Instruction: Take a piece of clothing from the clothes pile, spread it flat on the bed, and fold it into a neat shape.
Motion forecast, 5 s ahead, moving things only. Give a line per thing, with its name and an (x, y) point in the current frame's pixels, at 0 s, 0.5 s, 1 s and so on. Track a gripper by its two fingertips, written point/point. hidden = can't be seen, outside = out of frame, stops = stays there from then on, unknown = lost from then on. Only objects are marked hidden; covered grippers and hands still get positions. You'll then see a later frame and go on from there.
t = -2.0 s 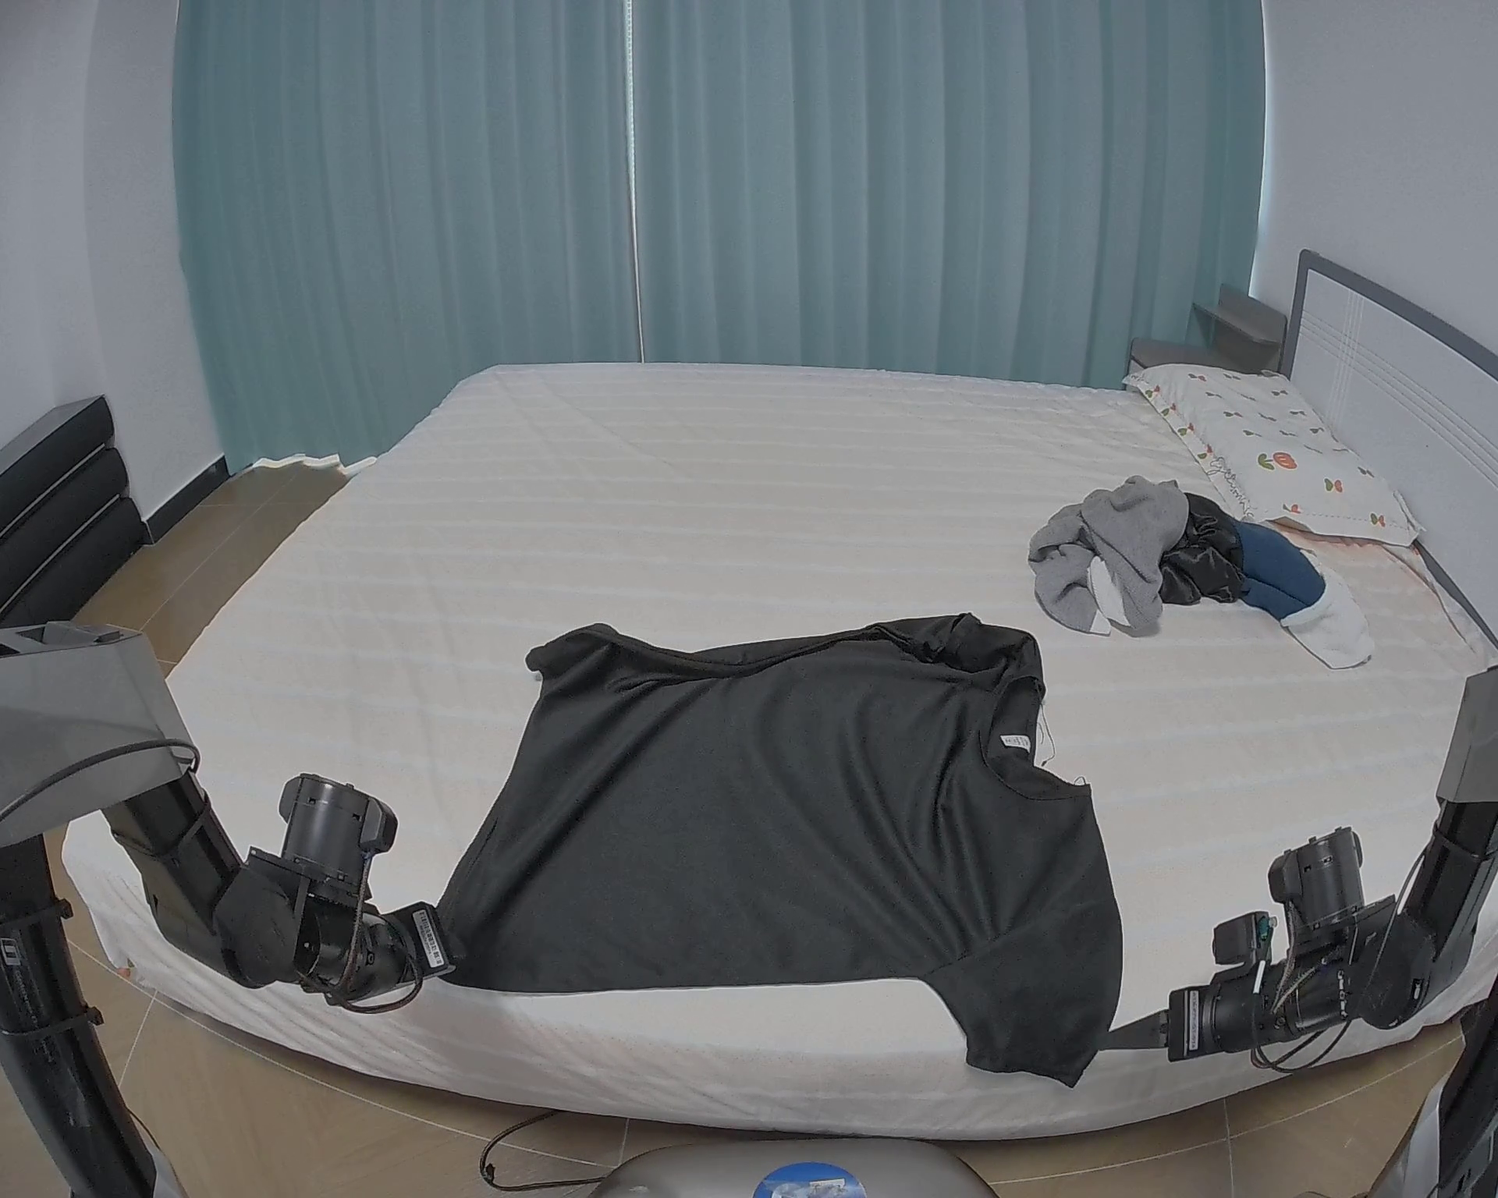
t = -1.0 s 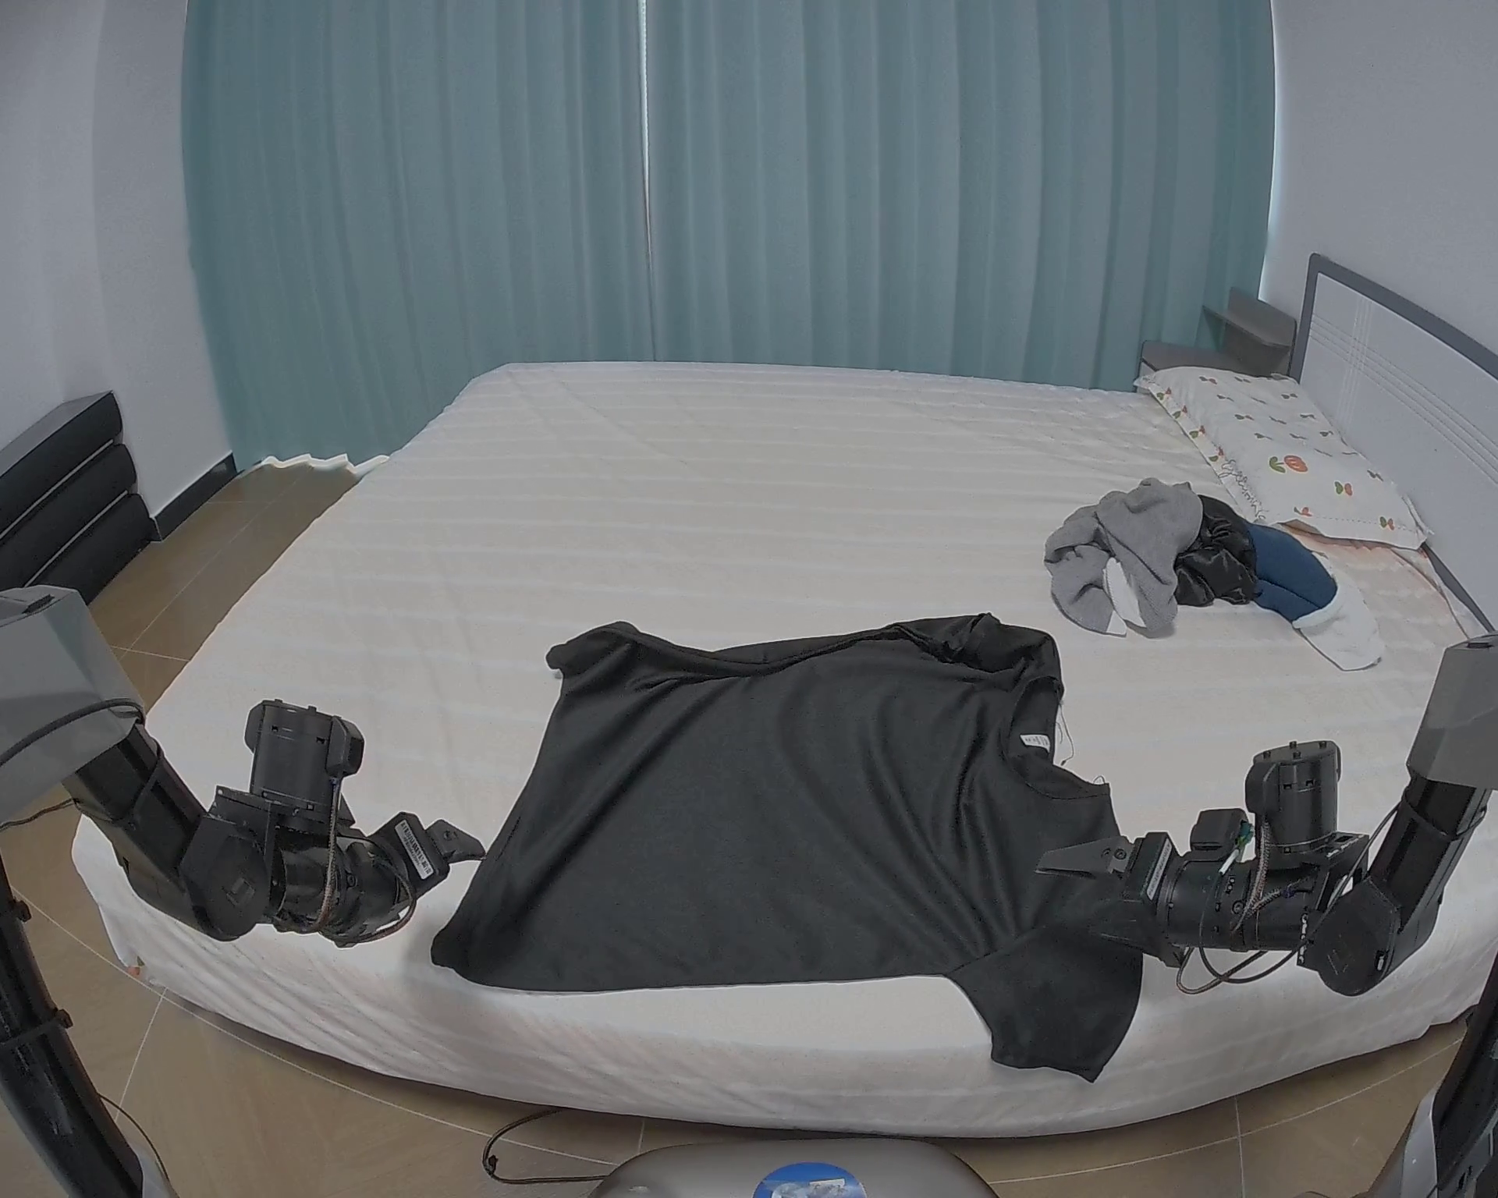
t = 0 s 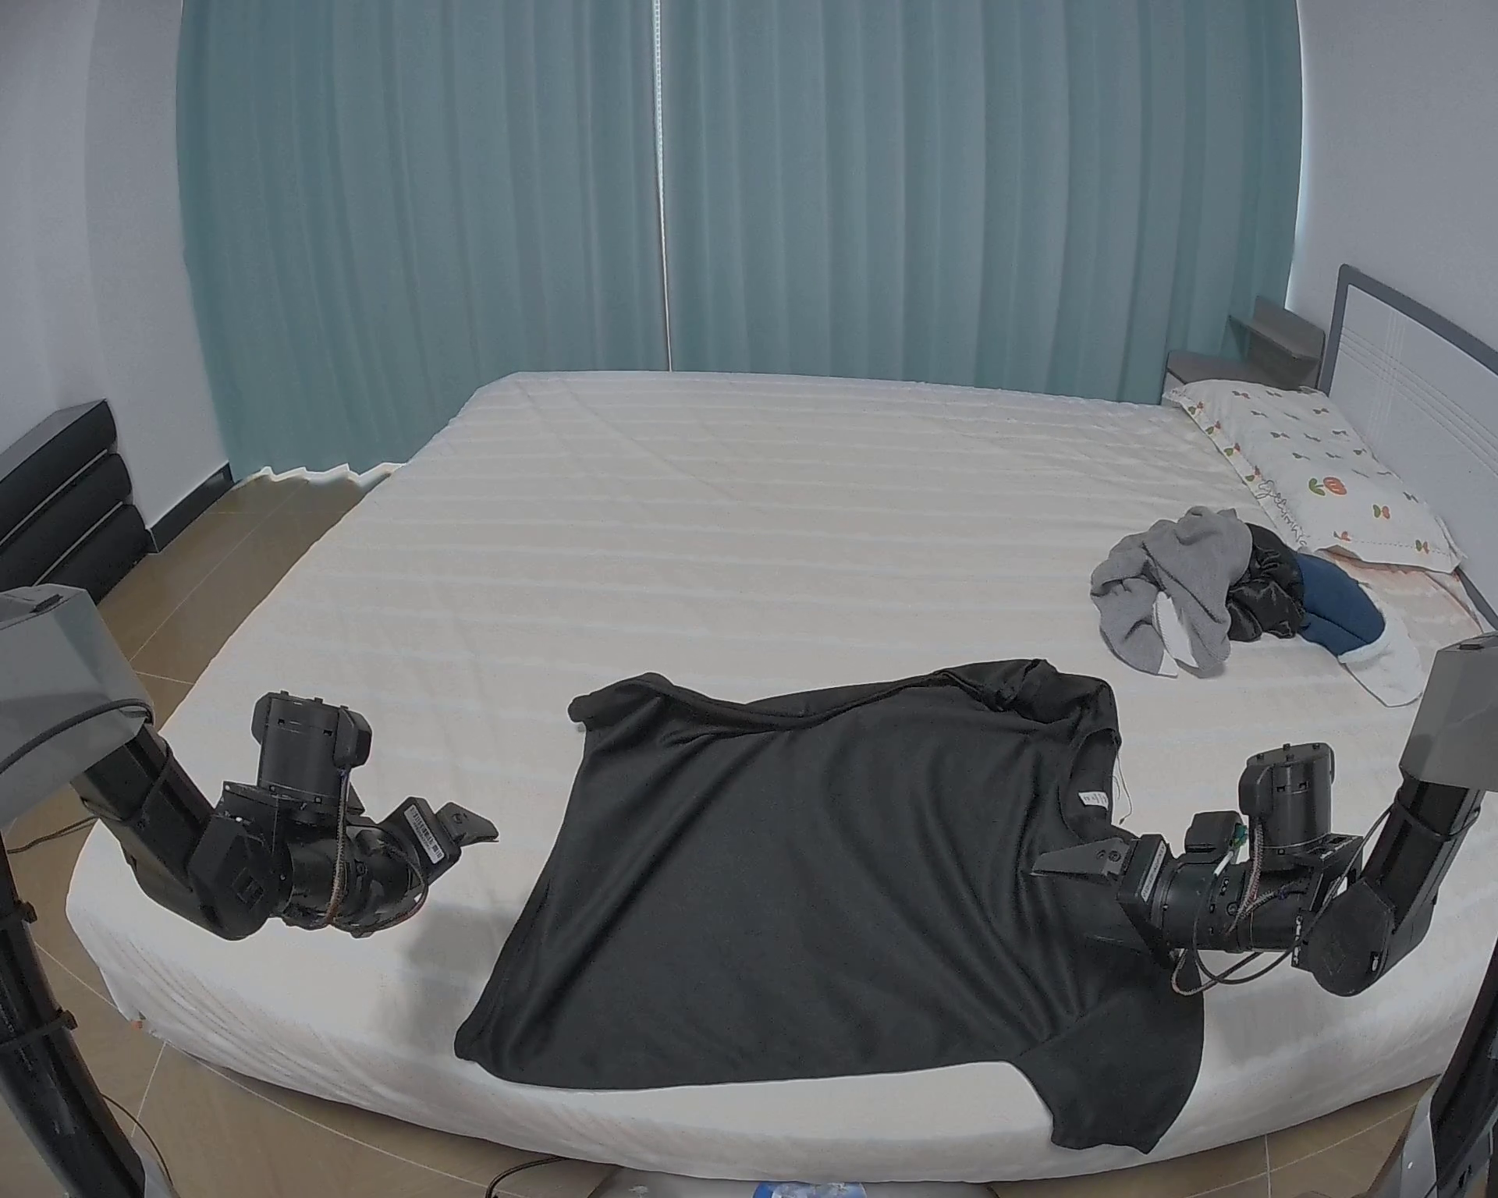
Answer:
black T-shirt: (843, 889) (839, 899) (823, 904) (817, 906) (817, 906) (812, 901) (798, 889) (799, 893) (801, 897) (801, 898) (806, 886)
robot's left gripper: (414, 900)/(493, 836) (433, 898)/(506, 825) (442, 857)/(513, 782) (473, 749)/(536, 674) (518, 738)/(575, 674) (549, 685)/(552, 681) (519, 631)/(521, 627) (520, 651)/(523, 647) (519, 668)/(521, 664) stops
robot's right gripper: (1041, 855)/(1089, 919) (1042, 835)/(1091, 897) (1042, 832)/(1087, 901) (1047, 814)/(1084, 891) (1047, 811)/(1082, 891) (1050, 805)/(1084, 885) (1058, 783)/(1091, 864) (1044, 715)/(1085, 794) (1002, 644)/(1052, 716) (987, 653)/(1039, 710) (1033, 633)/(1036, 637)

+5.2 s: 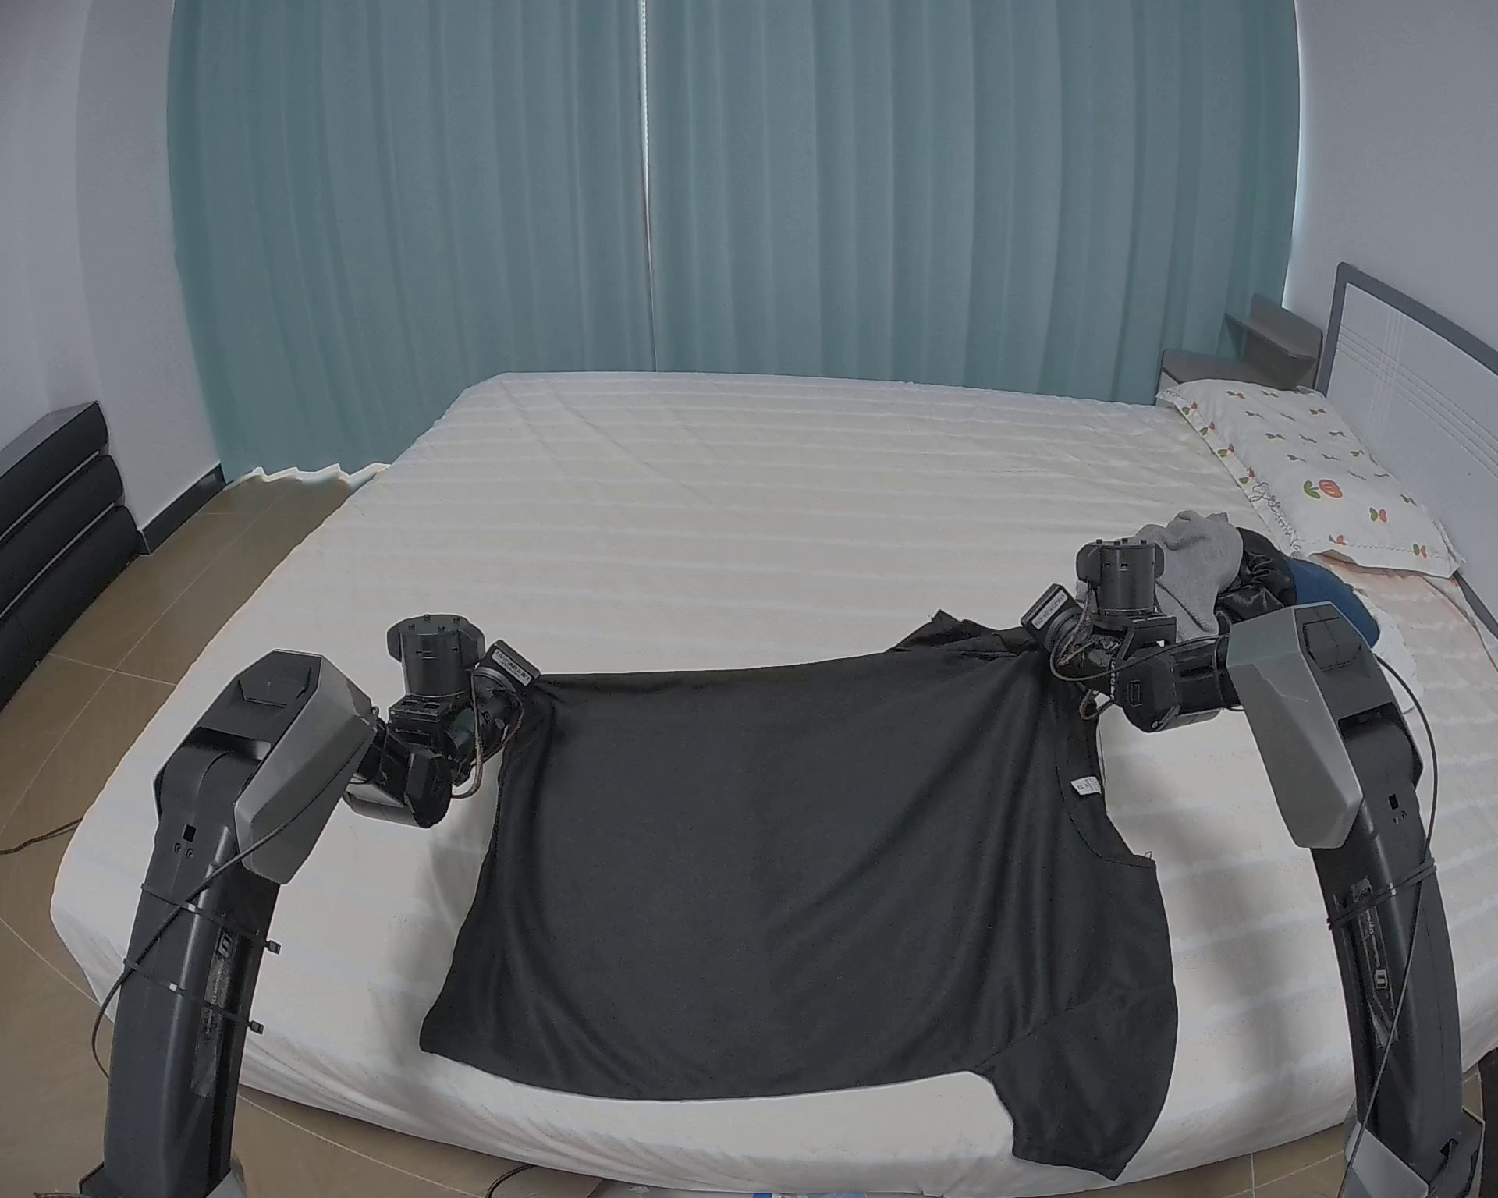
black T-shirt: (810, 877) (810, 880) (808, 876) (807, 873) (805, 870) (805, 868) (803, 861) (805, 868) (805, 868) (805, 863) (805, 822)
robot's left gripper: (518, 674)/(521, 671) (518, 674)/(521, 670) (504, 665)/(507, 661) (479, 645)/(482, 641) (477, 646)/(480, 643) (477, 644)/(480, 641) (476, 637)/(481, 630) (452, 667)/(500, 604) (432, 722)/(483, 652) (427, 856)/(481, 775) (439, 903)/(489, 817)
robot's right gripper: (1050, 619)/(1053, 623) (1030, 600)/(1083, 659) (1056, 615)/(1110, 673) (1038, 652)/(1094, 705) (1021, 663)/(1069, 703) (1057, 659)/(1061, 662) (1060, 652)/(1071, 662) (1048, 642)/(1102, 696) (1071, 701)/(1126, 761) (1088, 802)/(1145, 864) (1094, 841)/(1143, 908)

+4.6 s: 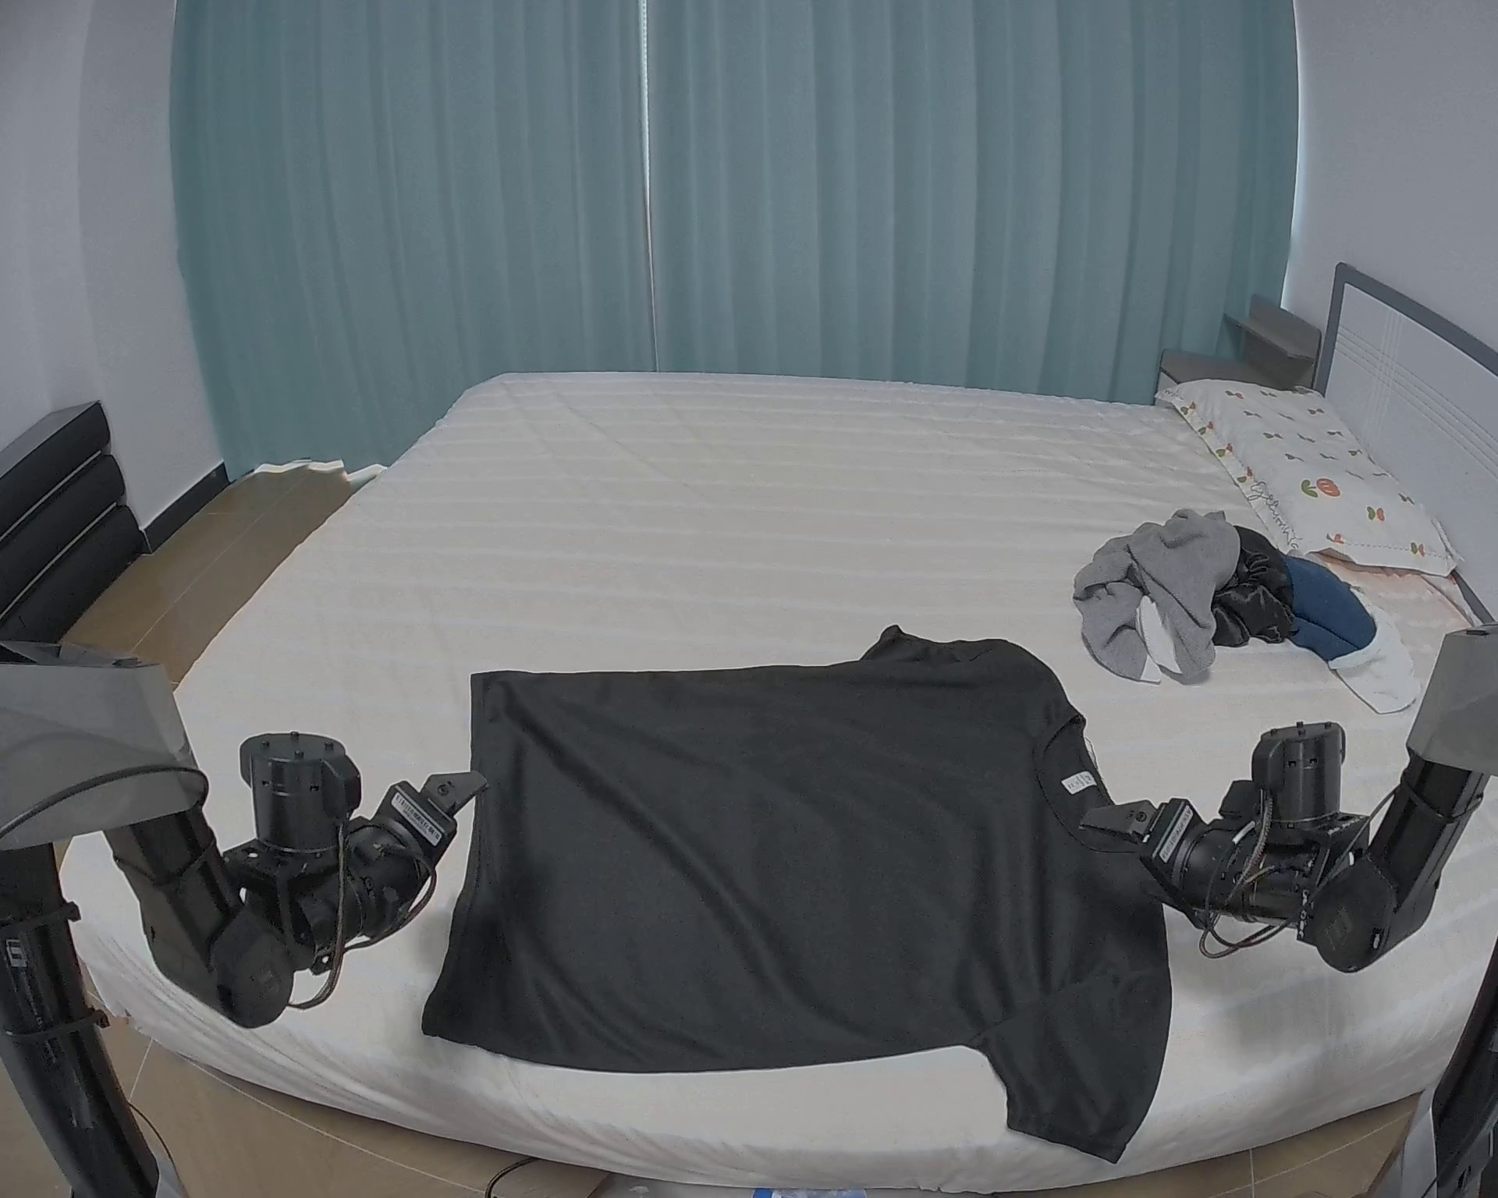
black T-shirt: (805, 861) (805, 812) (793, 807) (779, 812) (779, 812) (779, 812) (765, 817) (763, 815) (763, 814) (764, 824) (763, 846)
robot's left gripper: (429, 874)/(482, 791) (446, 906)/(494, 818) (441, 910)/(490, 823) (409, 966)/(472, 896) (403, 979)/(470, 917) (430, 960)/(434, 957) (387, 976)/(391, 974) (385, 970)/(389, 968) (380, 967)/(385, 965) (377, 968)/(381, 965) (353, 981)/(358, 979)
robot's right gripper: (1092, 816)/(1145, 881) (1093, 843)/(1142, 910) (1094, 844)/(1143, 911) (1095, 843)/(1143, 909) (1091, 848)/(1140, 913) (1091, 857)/(1142, 919) (1075, 914)/(1139, 958) (1056, 932)/(1116, 967) (1103, 983)/(1107, 985) (1135, 1002)/(1140, 1002) (1138, 1063)/(1142, 1063)

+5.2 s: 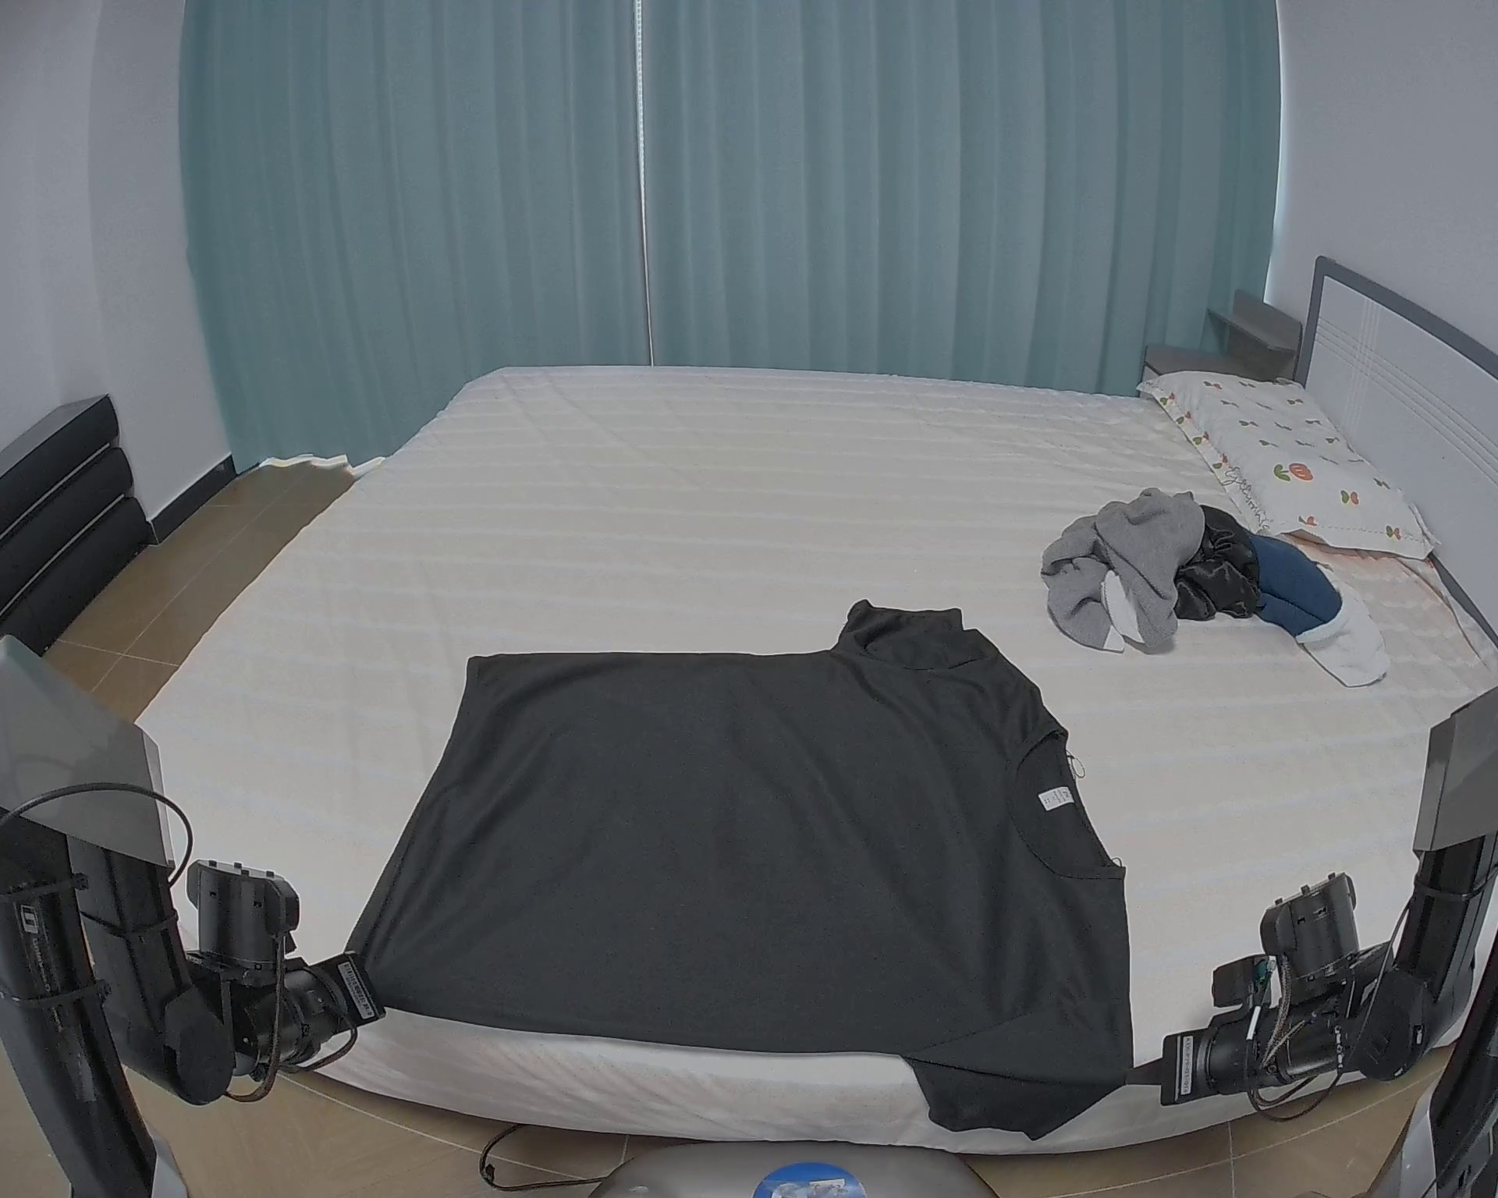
black T-shirt: (761, 856) (761, 859) (764, 858) (773, 860) (789, 878) (805, 897) stops
robot's left gripper: (352, 992)/(357, 991) (322, 1006)/(391, 983) (313, 964)/(397, 928) (314, 954)/(394, 913) (320, 942)/(394, 893) (341, 930)/(407, 870) (382, 816)/(442, 749) (452, 711)/(507, 644) (497, 730)/(551, 668) (516, 705)/(528, 691) (497, 662)/(499, 658)
robot's right gripper: (1133, 1066)/(1137, 1065) (1096, 1049)/(1158, 1041) (1088, 998)/(1162, 1004) (1093, 963)/(1163, 978) (1107, 927)/(1174, 946) (1107, 906)/(1170, 935) (1105, 888)/(1162, 927) (1099, 886)/(1155, 928) (1099, 875)/(1153, 920) (1100, 852)/(1151, 900) (1099, 771)/(1148, 826)

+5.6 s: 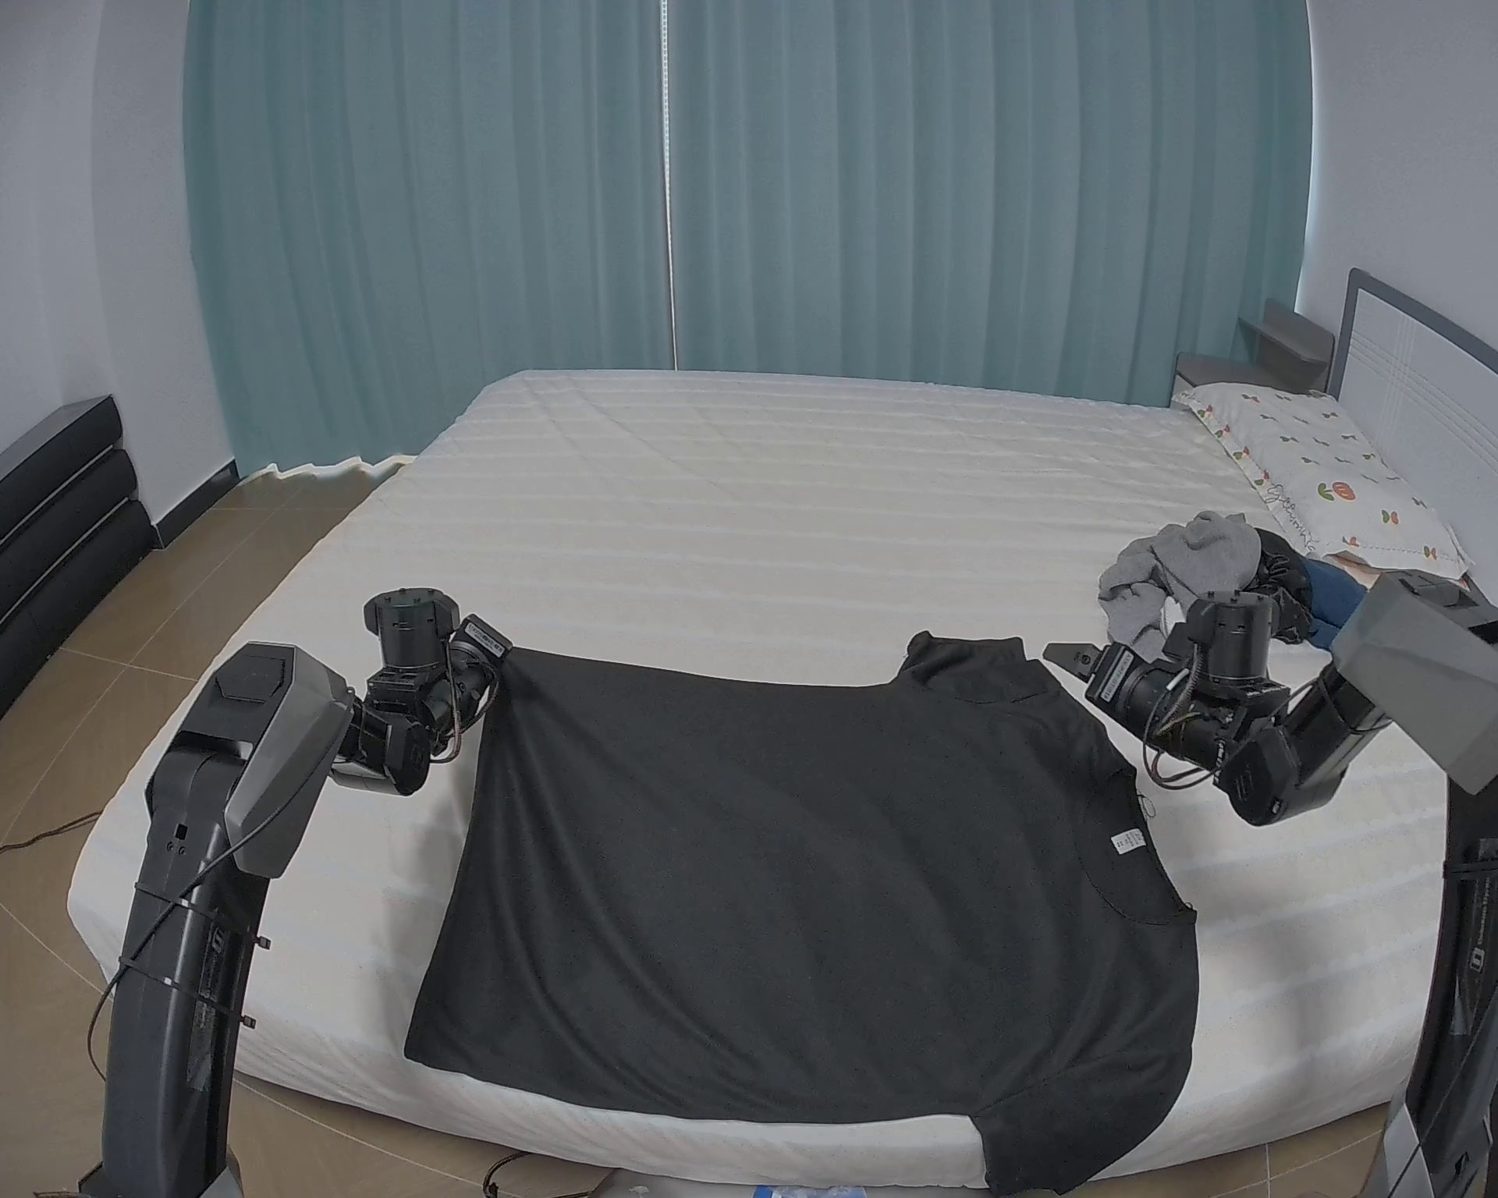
black T-shirt: (808, 898) (808, 901) (808, 901) (810, 887) (810, 882) (811, 887) (812, 889) (812, 889) (813, 883) (816, 849) (819, 816)
robot's left gripper: (488, 650)/(491, 646) (486, 658)/(488, 654) (489, 663)/(492, 659) (488, 649)/(490, 646) (491, 653)/(493, 649) (481, 680)/(513, 628) (464, 708)/(505, 639) (438, 728)/(481, 649) (421, 858)/(469, 774) (415, 942)/(471, 870) (426, 923)/(491, 882)
robot's right gripper: (1048, 642)/(1111, 688) (1028, 652)/(1093, 687) (1057, 678)/(1065, 682) (1079, 632)/(1082, 635) (1084, 639)/(1087, 641) (1047, 637)/(1101, 674) (1078, 605)/(1135, 655) (1094, 672)/(1154, 726) (1119, 802)/(1176, 858) (1128, 868)/(1177, 924) (1122, 877)/(1173, 932)

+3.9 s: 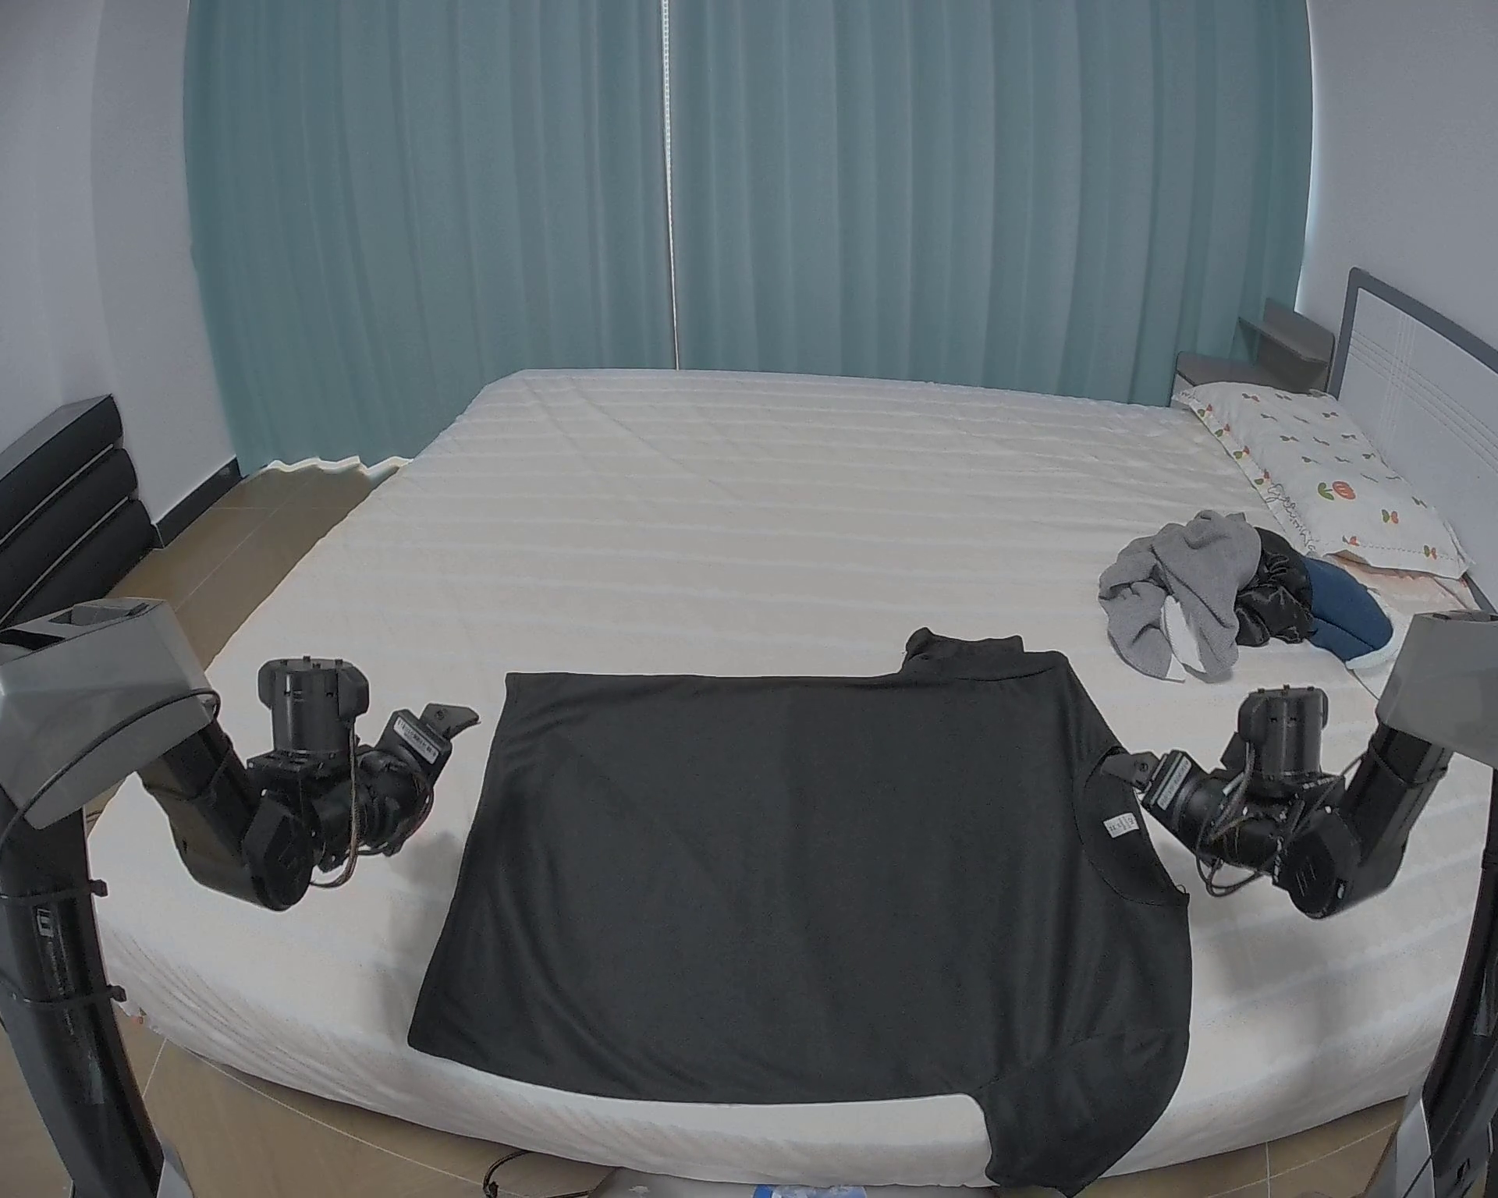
black T-shirt: (812, 889) (815, 856) (818, 823) (819, 810) (819, 810) (819, 805) (819, 805) (819, 803) stops
robot's left gripper: (425, 819)/(472, 735) (420, 944)/(472, 866) (426, 925)/(488, 880) (432, 922)/(505, 886) (455, 936)/(509, 912) (462, 923)/(467, 920) stops
robot's right gripper: (1114, 771)/(1173, 826) (1127, 866)/(1177, 922) (1123, 875)/(1174, 930) (1120, 878)/(1171, 933) (1121, 875)/(1172, 931) (1125, 883)/(1178, 936) (1113, 884)/(1171, 933) (1134, 889)/(1138, 892) (1131, 830)/(1134, 833) (1126, 796)/(1177, 850) (1123, 873)/(1176, 914)

